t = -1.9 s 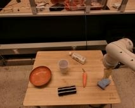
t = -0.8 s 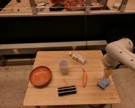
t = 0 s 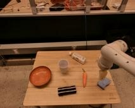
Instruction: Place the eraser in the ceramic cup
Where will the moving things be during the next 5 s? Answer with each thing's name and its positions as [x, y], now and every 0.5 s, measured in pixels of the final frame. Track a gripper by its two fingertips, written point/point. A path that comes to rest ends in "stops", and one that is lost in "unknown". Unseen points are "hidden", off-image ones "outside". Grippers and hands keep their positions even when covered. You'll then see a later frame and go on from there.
robot's right gripper: [100, 80]/[96, 64] [93, 83]/[89, 67] [88, 88]/[83, 72] [82, 91]/[77, 75] [78, 93]/[74, 78] [76, 96]/[72, 81] [75, 97]/[71, 82] [75, 97]/[71, 83] [75, 98]/[71, 83] [75, 98]/[71, 84] [74, 96]/[71, 86]

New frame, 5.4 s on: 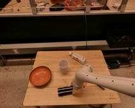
black and white striped eraser: [67, 91] [67, 86] [68, 82] [69, 77] [69, 75] [70, 73] [70, 71] [69, 69] [69, 67] [69, 66] [69, 65]
robot's right gripper: [72, 92]/[71, 89] [72, 85]/[72, 84] [73, 80]/[73, 79] [74, 78]/[74, 77] [75, 76]/[75, 75] [75, 74]/[75, 73] [75, 72]/[75, 71] [75, 70]/[75, 70] [73, 68]/[73, 68] [75, 67]/[75, 66] [74, 66]/[74, 66]

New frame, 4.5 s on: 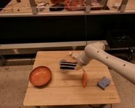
black and white striped eraser: [69, 66] [69, 65] [68, 64] [67, 64] [66, 63] [63, 62] [62, 61] stops
robot's right gripper: [75, 67]/[75, 66] [74, 66]/[74, 66] [74, 66]/[74, 65] [73, 65]/[73, 64] [70, 64]/[70, 64] [69, 63]/[69, 62] [68, 62]/[68, 61] [67, 62]/[66, 60] [67, 62]/[66, 60] [66, 63]/[66, 60] [67, 64]/[66, 59]

